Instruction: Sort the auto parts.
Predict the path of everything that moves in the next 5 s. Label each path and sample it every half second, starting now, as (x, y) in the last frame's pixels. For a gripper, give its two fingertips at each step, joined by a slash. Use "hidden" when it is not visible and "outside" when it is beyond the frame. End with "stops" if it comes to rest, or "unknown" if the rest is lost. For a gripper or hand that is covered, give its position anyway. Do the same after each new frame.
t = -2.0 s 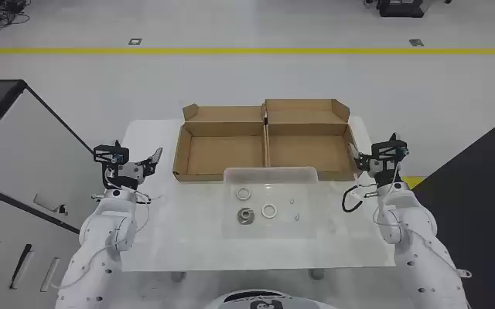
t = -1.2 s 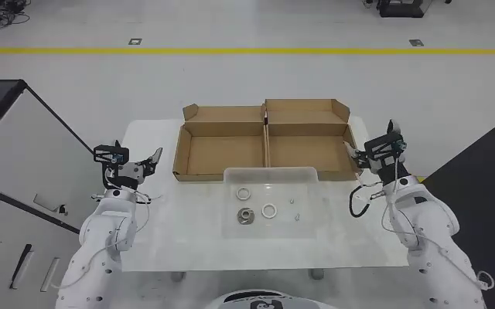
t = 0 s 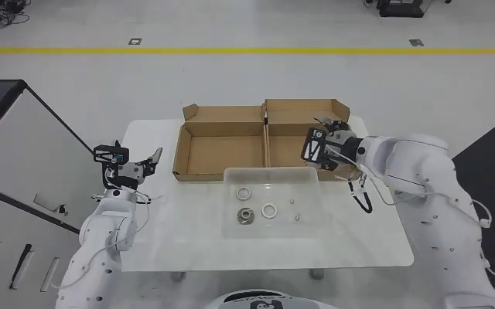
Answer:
robot's right gripper: (305, 166)/(321, 115) (288, 187)/(295, 136) (296, 205)/(300, 154) (294, 218)/(301, 170) (295, 218)/(302, 171) (293, 223)/(299, 178) (291, 225)/(297, 183) (291, 218)/(295, 193) (293, 222)/(297, 199) (296, 222)/(299, 203) (296, 224)/(299, 206)

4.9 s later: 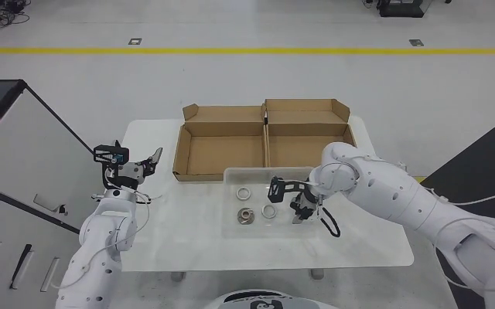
larger silver bolt: (297, 217) (297, 217) (297, 219) (296, 212) (288, 192) (286, 189) (284, 186) (276, 176) (266, 164) (316, 157) (338, 161)
robot's right gripper: (296, 224)/(298, 205) (297, 224)/(299, 208) (300, 215)/(300, 213) (299, 206)/(299, 206) (292, 188)/(292, 187) (290, 177)/(290, 176) (290, 178)/(290, 178) (268, 182)/(268, 181) (260, 162)/(259, 162) (321, 145)/(320, 144) (328, 160)/(327, 160)

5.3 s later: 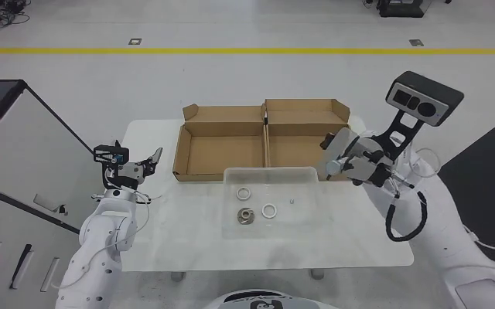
larger silver bolt: (334, 167) (320, 179) (305, 186) (340, 182) (301, 184) (270, 186) (293, 184) (311, 183) (311, 183) (306, 181) (311, 158)
robot's right gripper: (329, 161)/(328, 160) (364, 178)/(362, 177) (289, 178)/(288, 177) (341, 175)/(340, 174) (285, 177)/(284, 177) (268, 189)/(267, 188) (302, 180)/(301, 179) (302, 180)/(301, 179) (302, 180)/(301, 179) (302, 180)/(301, 179) (315, 149)/(314, 149)

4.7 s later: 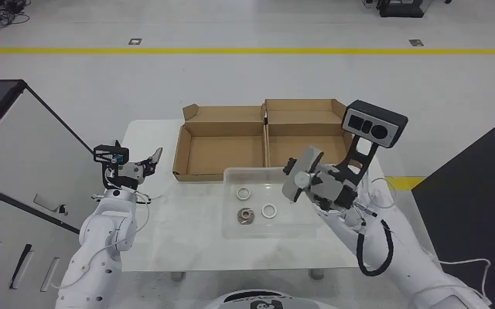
larger silver bolt: (302, 179) (316, 144) (325, 121) (325, 116) (323, 118) (319, 121) (323, 121) hidden hidden hidden hidden
robot's right gripper: (295, 176)/(294, 176) (326, 139)/(326, 139) (328, 115)/(328, 115) (331, 117)/(331, 117) (330, 116)/(330, 115) (322, 118)/(322, 118) (330, 120)/(330, 120) (331, 124)/(332, 124) (330, 136)/(330, 136) (334, 145)/(335, 145) (337, 150)/(337, 150)

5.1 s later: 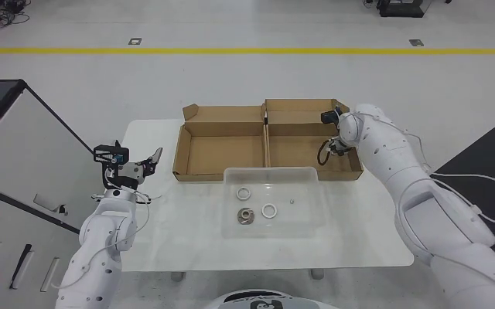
robot's right gripper: (337, 151)/(338, 151) (330, 150)/(345, 147) (318, 142)/(355, 132) (310, 135)/(342, 117) (315, 147)/(341, 117) (302, 156)/(326, 123) (286, 176)/(303, 139) (284, 193)/(300, 155) (283, 201)/(297, 162) (287, 203)/(295, 179) (292, 203)/(296, 190)

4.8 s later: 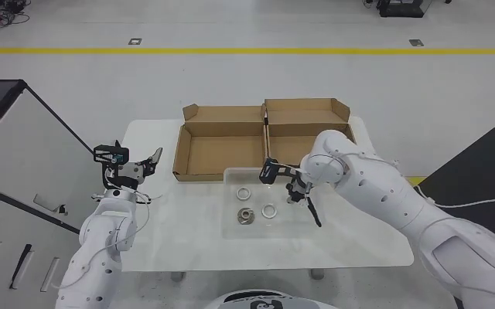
small silver bolt: hidden hidden hidden hidden hidden hidden hidden hidden hidden (278, 181) (261, 182)
robot's right gripper: (290, 201)/(295, 188) (291, 204)/(295, 193) (290, 203)/(294, 192) (290, 202)/(294, 193) (291, 201)/(294, 195) (288, 192)/(288, 192) (277, 189)/(277, 188) (264, 192)/(264, 191) (264, 187)/(264, 186) (275, 179)/(275, 178) (258, 180)/(257, 180)

